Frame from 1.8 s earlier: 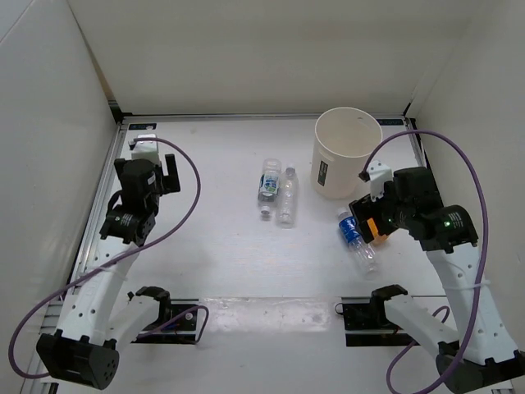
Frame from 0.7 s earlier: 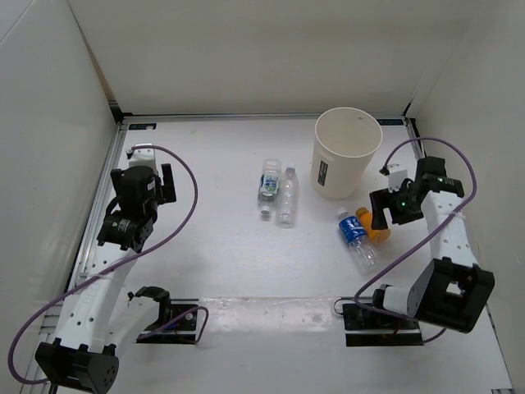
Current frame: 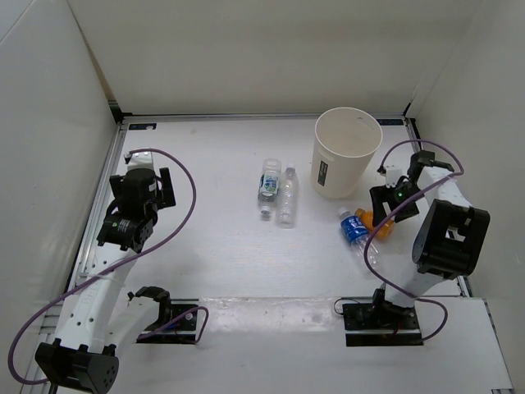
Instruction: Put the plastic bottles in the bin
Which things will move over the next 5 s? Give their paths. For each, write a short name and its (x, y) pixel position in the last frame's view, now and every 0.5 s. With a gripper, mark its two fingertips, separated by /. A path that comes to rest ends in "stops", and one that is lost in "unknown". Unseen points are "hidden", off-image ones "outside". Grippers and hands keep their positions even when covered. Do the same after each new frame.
orange bottle: (376, 223) (379, 220) (381, 218) (384, 216) (389, 211) (418, 187) (417, 151) (362, 116) (349, 116) hidden hidden
robot's left gripper: (131, 195)/(163, 190) (130, 199)/(161, 193) (127, 201)/(159, 194) (122, 207)/(154, 198) (116, 216)/(147, 205) (118, 213)/(149, 202) (128, 203)/(159, 194) (129, 205)/(159, 195) (126, 212)/(157, 201) (131, 210)/(161, 201) (137, 206)/(167, 198)
robot's right gripper: (374, 225)/(395, 221) (375, 224)/(390, 221) (375, 222)/(389, 219) (376, 226)/(393, 223) (380, 226)/(396, 224) (395, 214)/(412, 214) (399, 152)/(420, 149) (348, 125)/(366, 116) (344, 130)/(362, 121) (334, 141)/(353, 131) (341, 130)/(366, 116)

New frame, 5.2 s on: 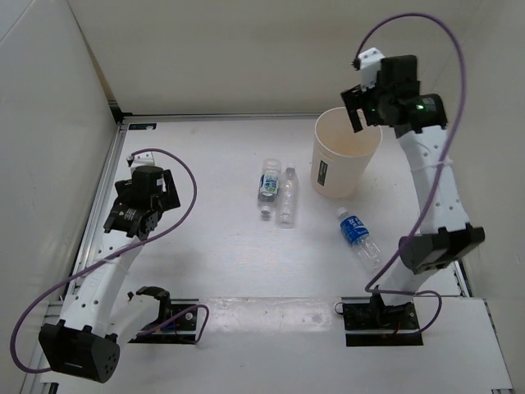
bottle with blue label: (359, 240) (359, 240) (359, 240) (359, 240) (358, 238) (355, 243) (352, 247) (341, 197) (349, 102) (344, 79) (336, 120)
white bin: (345, 152) (345, 152) (345, 152) (340, 139) stops
robot's left gripper: (137, 203)/(167, 196) (138, 202)/(167, 193) (137, 209)/(167, 201) (132, 214)/(162, 204) (132, 216)/(161, 206) (129, 222)/(159, 210) (129, 222)/(159, 211) (130, 220)/(160, 210) (132, 218)/(162, 207) (133, 218)/(163, 207) (138, 213)/(166, 201)
robot's right gripper: (355, 120)/(384, 106) (377, 205)/(399, 189) (360, 238)/(378, 230) (365, 243)/(383, 239) (363, 248)/(381, 243) (358, 260)/(376, 253) (358, 264)/(372, 257) (343, 218)/(353, 205) (345, 120)/(361, 107) (336, 100)/(352, 91) (338, 102)/(363, 90)

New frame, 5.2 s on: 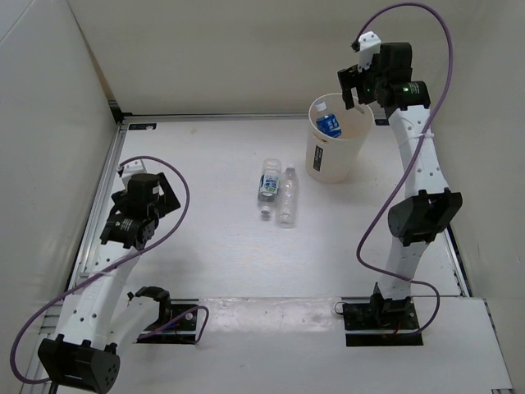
bottle with blue label: (333, 134) (333, 138) (331, 149) (332, 160) (338, 173) (338, 188) stops
white bin: (339, 138) (339, 138) (338, 141) (341, 149) (347, 161) (346, 176) stops
robot's left gripper: (141, 210)/(168, 197) (150, 204)/(177, 192) (148, 207)/(175, 194) (149, 208)/(175, 195) (158, 198)/(184, 186) (188, 172)/(215, 169) (225, 160)/(250, 162) (248, 168)/(271, 172) (256, 177)/(278, 181) (265, 186)/(283, 189) (260, 179)/(271, 179)
robot's right gripper: (345, 97)/(371, 86) (366, 108)/(393, 102) (361, 127)/(375, 124) (370, 128)/(370, 128) (377, 141)/(377, 141) (367, 160)/(385, 155) (390, 149)/(417, 144) (406, 162)/(441, 154) (413, 177)/(447, 174) (393, 206)/(426, 204) (382, 213)/(412, 212)

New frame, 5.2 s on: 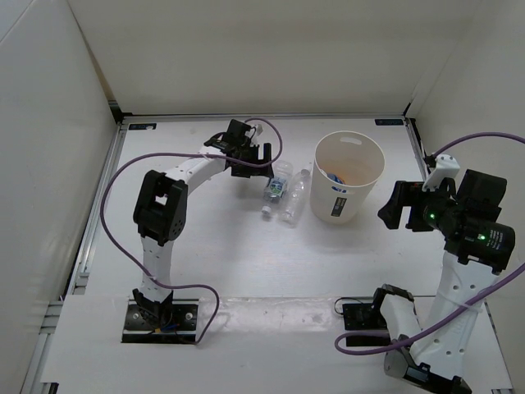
bottle with green and white label: (276, 188) (276, 189) (274, 189) (265, 182) (259, 100) (339, 112) (367, 141) (360, 163) (355, 169) stops
robot's left gripper: (251, 176)/(273, 177) (264, 179)/(287, 185) (263, 192)/(284, 198) (257, 189)/(274, 192) (246, 109)/(265, 113) (329, 109)/(346, 123) (352, 142)/(369, 157) (345, 132)/(365, 151) (246, 123)/(270, 124) (268, 185)/(289, 182) (286, 198)/(307, 194)

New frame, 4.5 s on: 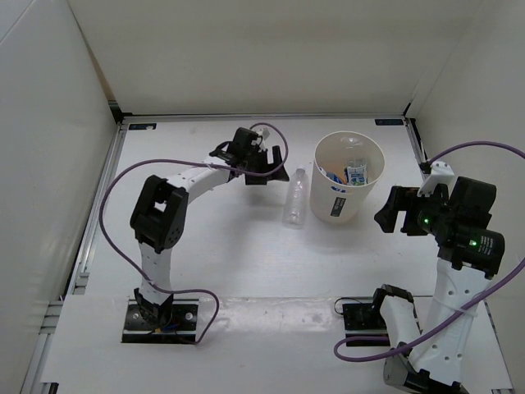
clear unlabelled bottle: (296, 198) (296, 198) (285, 193) (279, 93) (332, 117) (355, 153) (356, 160) stops
robot's left gripper: (268, 183)/(289, 179) (286, 198)/(306, 194) (288, 203)/(301, 200) (259, 106)/(273, 106) (339, 128)/(350, 139) (338, 148)/(355, 163) (312, 123)/(332, 139) (168, 126)/(198, 124) (128, 208)/(155, 196) (129, 222)/(155, 209) (137, 213)/(164, 203)
robot's right gripper: (377, 215)/(406, 215) (378, 215)/(407, 216) (381, 215)/(411, 216) (378, 206)/(406, 208) (381, 203)/(409, 206) (377, 207)/(406, 208) (377, 208)/(406, 208) (380, 199)/(411, 199) (380, 198)/(410, 200) (390, 203)/(420, 208) (389, 204)/(419, 210)

